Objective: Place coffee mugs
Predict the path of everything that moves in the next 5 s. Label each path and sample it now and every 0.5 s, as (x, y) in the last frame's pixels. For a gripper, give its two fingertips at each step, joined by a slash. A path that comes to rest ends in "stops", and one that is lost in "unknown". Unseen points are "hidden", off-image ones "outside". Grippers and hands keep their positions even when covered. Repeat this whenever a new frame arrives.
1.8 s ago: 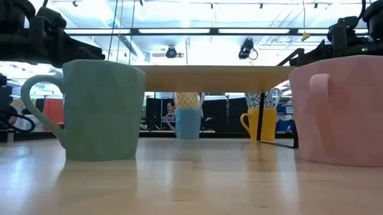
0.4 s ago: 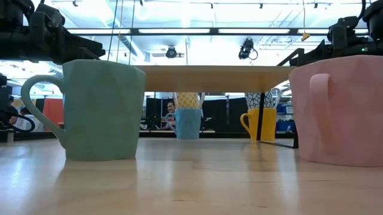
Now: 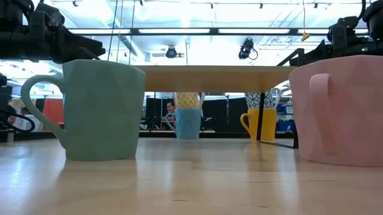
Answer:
robot's left gripper: (107, 52)/(104, 46) (105, 35)/(102, 28) (103, 24)/(98, 9) (119, 1)/outside outside outside outside outside outside outside outside

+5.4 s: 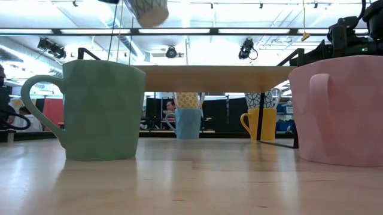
white mug with gray diamond pattern: (147, 7) (142, 34) (140, 53) (139, 57) stops
robot's left gripper: outside (135, 36)/(136, 36) (133, 57)/(133, 57) (133, 58)/(133, 57) (133, 58)/(133, 57) (133, 57)/(133, 57) (132, 58)/(134, 56) (131, 58)/(135, 56) (131, 55)/(135, 53) (137, 25)/(139, 21) (138, 17)/(140, 14)
robot's right gripper: (289, 64)/(289, 68) (289, 64)/(289, 68) (289, 64)/(289, 68) (289, 64)/(289, 68) (289, 64)/(289, 68) (289, 64)/(289, 68) (289, 64)/(289, 68) (289, 63)/(289, 68) (289, 52)/(289, 57) (289, 27)/(289, 33) (244, 17)/(247, 21)

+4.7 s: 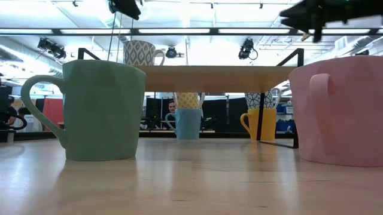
robot's right gripper: (277, 17)/(279, 23) (226, 30)/(230, 33) (201, 61)/(204, 63) (199, 74)/(203, 76) (196, 82)/(200, 84) (197, 86)/(200, 88) (198, 91)/(201, 92) (197, 89)/(200, 90) (197, 89)/(199, 90) (197, 89)/(199, 90) (195, 86)/(197, 87)

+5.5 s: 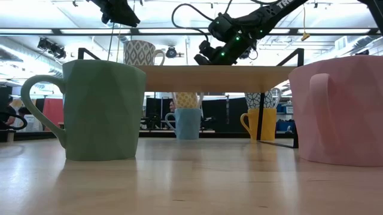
robot's right gripper: (196, 87)/(198, 88) (199, 90)/(201, 91) (199, 91)/(201, 91) (199, 82)/(201, 83) (198, 78)/(200, 78) (201, 80)/(202, 81) (203, 83)/(205, 84) (203, 83)/(205, 84) (200, 77)/(203, 78) (198, 75)/(201, 76) (188, 59)/(194, 63)

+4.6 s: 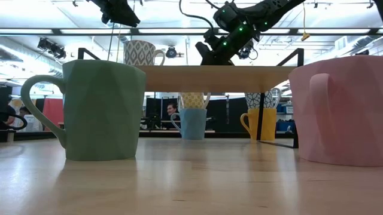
tall mug with yellow dots: (193, 97) (193, 97) (193, 97) (193, 97) (195, 97) (198, 97) (200, 97) (200, 97) (197, 81) (196, 53) (189, 27)
robot's right gripper: (197, 75)/(202, 77) (186, 51)/(191, 56) (188, 59)/(192, 63) (186, 73)/(189, 77) (190, 85)/(192, 87) (194, 89)/(195, 90) (196, 92)/(196, 92) (195, 91)/(195, 91) (193, 77)/(193, 77) (196, 41)/(196, 42) (198, 9)/(197, 10)

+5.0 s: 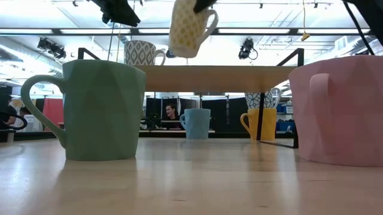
tall mug with yellow dots: (189, 27) (188, 42) (189, 44) stops
robot's left gripper: (139, 24)/(141, 21) (139, 24)/(141, 21) (139, 24)/(141, 21) (139, 24)/(141, 21) (139, 24)/(141, 21) (139, 24)/(141, 21) (139, 24)/(142, 20) outside outside (188, 30)/(189, 22) (176, 40)/(178, 34)
robot's right gripper: (198, 9)/(197, 10) (196, 24)/(195, 25) (196, 24)/(194, 26) (195, 23)/(193, 25) (196, 23)/(193, 26) (196, 24)/(191, 27) (203, 3)/(198, 7) outside outside/(229, 3) (232, 18)/(228, 22) (232, 18)/(228, 22)

